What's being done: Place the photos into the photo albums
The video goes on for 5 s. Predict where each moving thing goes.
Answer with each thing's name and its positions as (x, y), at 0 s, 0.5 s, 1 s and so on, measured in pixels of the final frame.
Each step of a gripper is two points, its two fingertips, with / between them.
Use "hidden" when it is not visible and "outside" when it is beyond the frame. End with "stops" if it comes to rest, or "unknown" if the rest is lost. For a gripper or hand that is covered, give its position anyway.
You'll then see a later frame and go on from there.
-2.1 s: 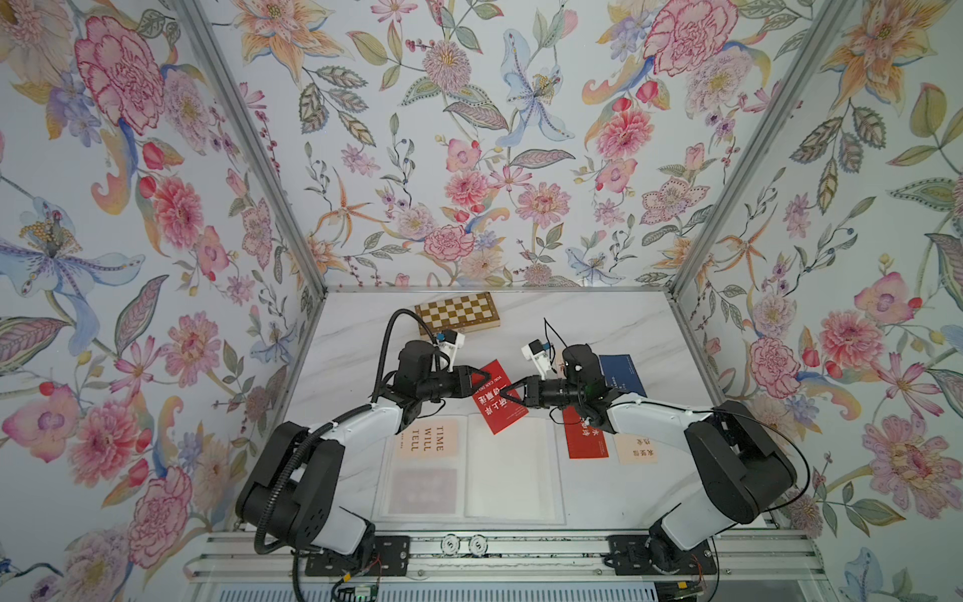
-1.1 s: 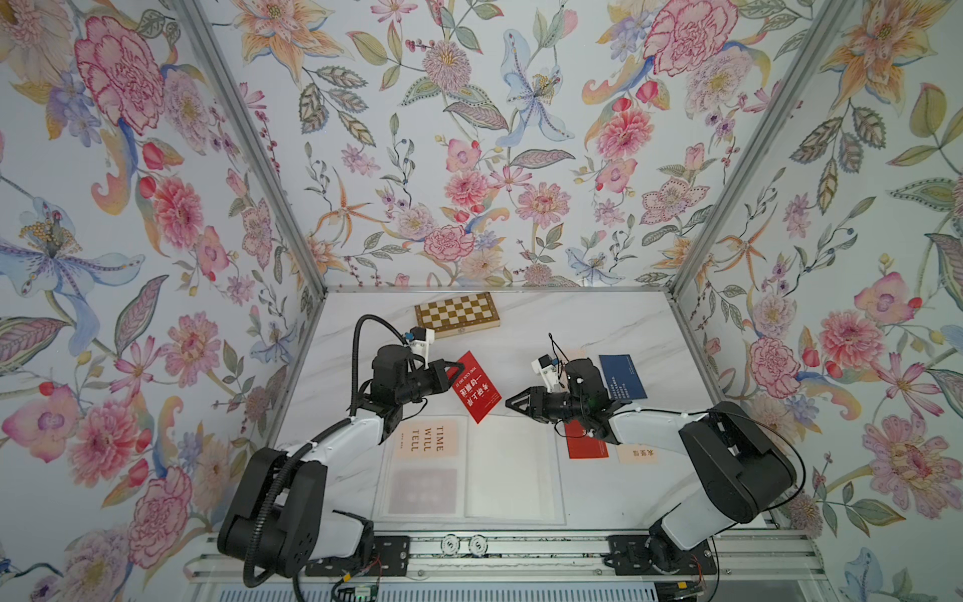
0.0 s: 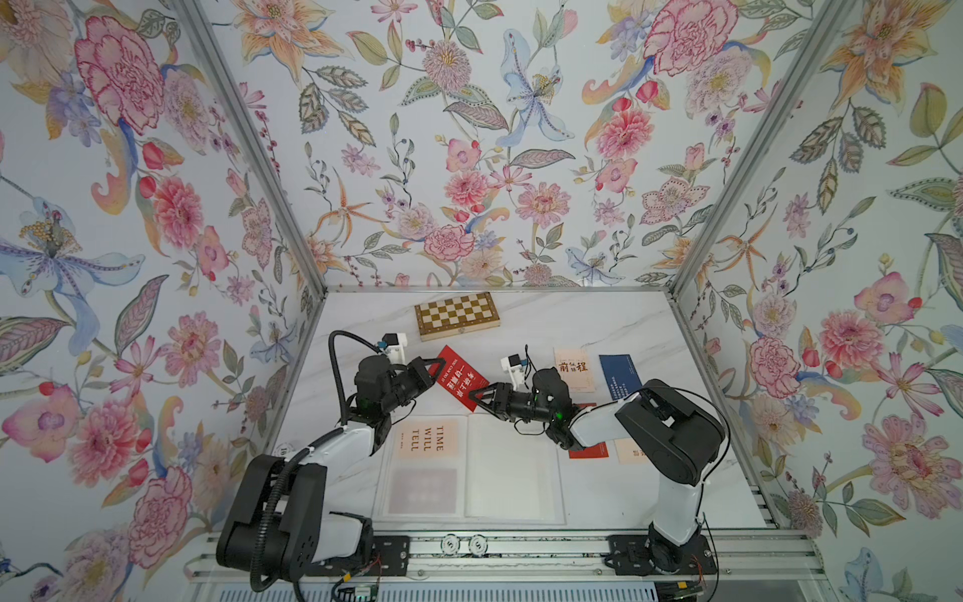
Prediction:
dark red photo card: (459, 378) (457, 375) (457, 374) (467, 394) (477, 438) (487, 475) stops
robot's left gripper: (444, 360)/(444, 360) (442, 365)/(442, 365) (432, 375)/(442, 369) (407, 401)/(424, 395) (398, 421)/(416, 416) (395, 430)/(413, 424) (389, 432)/(408, 426) stops
robot's right gripper: (469, 395)/(474, 400) (470, 392)/(471, 393) (472, 385)/(472, 385) (485, 405)/(486, 405) (495, 451)/(496, 451) (505, 480)/(505, 480) stops

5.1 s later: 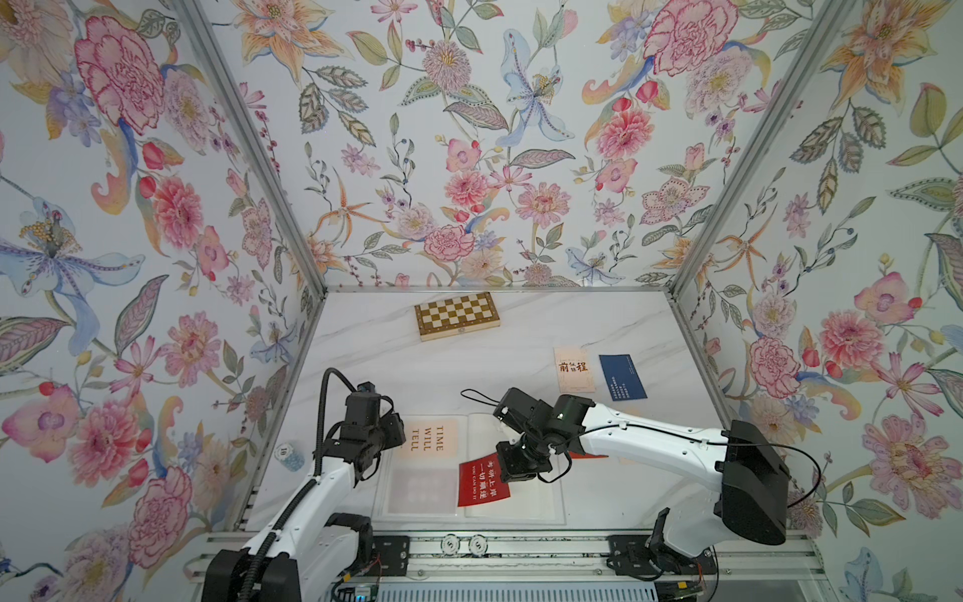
dark red photo card: (483, 479) (481, 477) (484, 476) (480, 478) (468, 481) (453, 483) (440, 485) (425, 486) stops
robot's left gripper: (383, 430)/(402, 424) (383, 430)/(402, 425) (383, 431)/(402, 425) (383, 431)/(402, 425) (383, 432)/(403, 426) (385, 433)/(404, 427) (385, 433)/(404, 428) (387, 433)/(406, 427) (392, 428)/(411, 424) (435, 417)/(452, 420) (484, 433)/(499, 438)
robot's right gripper: (502, 480)/(502, 480) (499, 477)/(499, 477) (503, 473)/(503, 473) (499, 479)/(499, 479) (483, 483)/(483, 483) (466, 484)/(477, 482) (452, 486)/(463, 483) (444, 494)/(455, 492) (452, 487)/(467, 484) (492, 446)/(506, 445) (518, 428)/(532, 429)

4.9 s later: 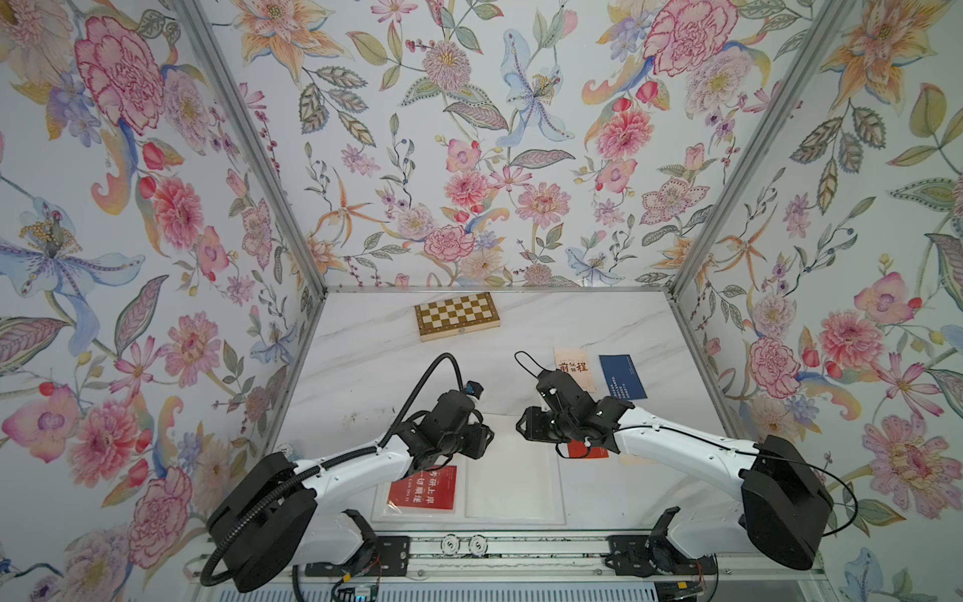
robot's left gripper: (479, 430)/(493, 436) (489, 440)/(503, 445) (477, 438)/(492, 442) (474, 438)/(489, 442) (473, 438)/(488, 442) (471, 437)/(486, 441) (457, 435)/(472, 438) (414, 409)/(430, 409) (386, 409)/(404, 406) (390, 406)/(410, 403) (441, 403)/(465, 408)
robot's right gripper: (517, 427)/(530, 429) (518, 428)/(531, 430) (516, 432)/(529, 434) (517, 434)/(530, 435) (515, 434)/(528, 436) (512, 437)/(518, 438) (506, 434)/(506, 434) (454, 424)/(456, 424) (408, 430)/(418, 431) (421, 423)/(434, 424) (492, 404)/(508, 406)

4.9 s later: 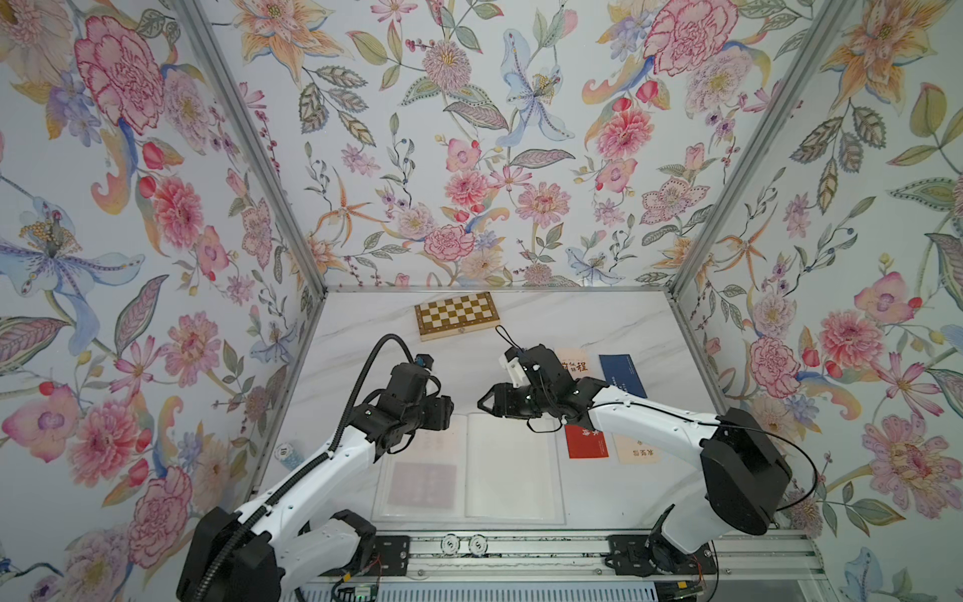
robot's left gripper: (428, 404)/(453, 407) (489, 404)/(512, 413) (532, 415)/(551, 425) (557, 418)/(570, 425) (565, 416)/(578, 423) (560, 422)/(574, 428) (562, 423)/(576, 430) (563, 424)/(577, 430) (564, 424)/(578, 430) (561, 421)/(575, 426) (545, 407)/(559, 411)
robot's right gripper: (478, 405)/(492, 407) (543, 401)/(562, 406) (574, 418)/(595, 425) (589, 420)/(610, 428) (587, 423)/(606, 430) (584, 422)/(604, 429) (578, 421)/(597, 427) (576, 421)/(591, 427) (575, 412)/(588, 418) (577, 417)/(592, 425) (580, 424)/(597, 432)

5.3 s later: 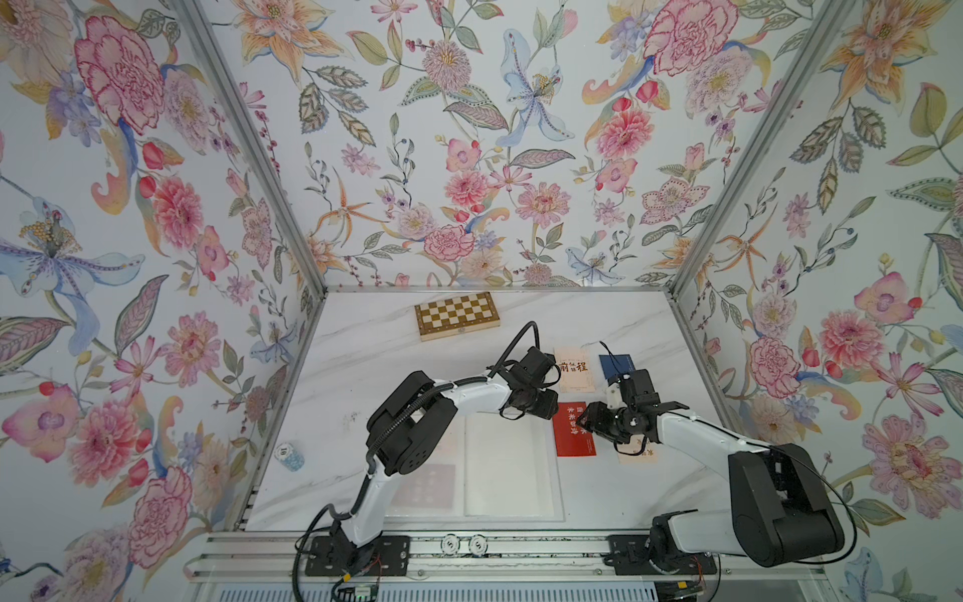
bright red photo card: (573, 429) (573, 428) (572, 427) (572, 425) (572, 424) (574, 424) (578, 421) (580, 404) (547, 401) (515, 421) (503, 427)
robot's left gripper: (544, 406)/(557, 410) (551, 409)/(565, 414) (554, 408)/(567, 412) (556, 408)/(569, 412) (559, 410)/(572, 413) (560, 410)/(573, 413) (553, 401)/(574, 406) (528, 383)/(549, 388) (481, 390)/(500, 392) (470, 393)/(490, 392) (479, 392)/(494, 393)
robot's right gripper: (577, 422)/(593, 430) (576, 419)/(591, 427) (576, 417)/(589, 425) (577, 411)/(587, 419) (576, 412)/(582, 417) (576, 417)/(576, 418) (584, 416)/(584, 416) (587, 396)/(587, 396) (551, 389)/(551, 389) (513, 411)/(513, 411) (503, 416)/(503, 416)

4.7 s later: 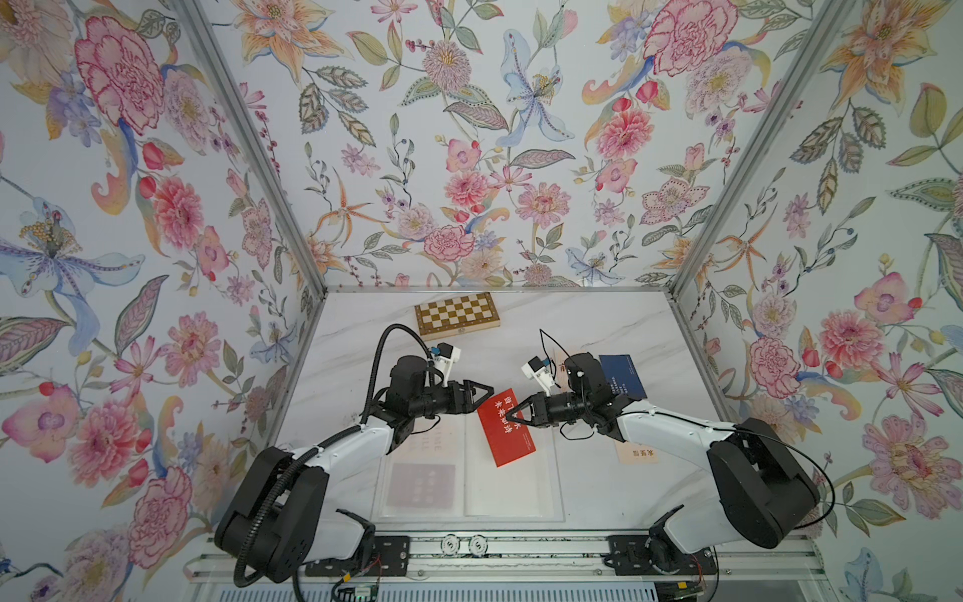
bright red photo card: (506, 427) (501, 426) (502, 424) (502, 422) (496, 412) (489, 385) (491, 370) (490, 369) (489, 370) (494, 369) (497, 403)
robot's left gripper: (477, 391)/(493, 391) (480, 393)/(494, 394) (488, 398)/(495, 398) (492, 398)/(492, 398) (488, 389)/(488, 389) (476, 363)/(476, 363) (473, 351)/(473, 351) (471, 352)/(471, 352) (470, 357)/(470, 357) (449, 376)/(466, 368) (422, 411)/(444, 405)
robot's right gripper: (507, 416)/(507, 416) (501, 415)/(501, 415) (499, 412)/(499, 412) (501, 410)/(501, 410) (511, 400)/(516, 404) (524, 396)/(530, 400) (515, 390)/(520, 396) (502, 378)/(504, 383) (502, 375)/(502, 375) (508, 370)/(509, 371) (511, 401)/(511, 401)

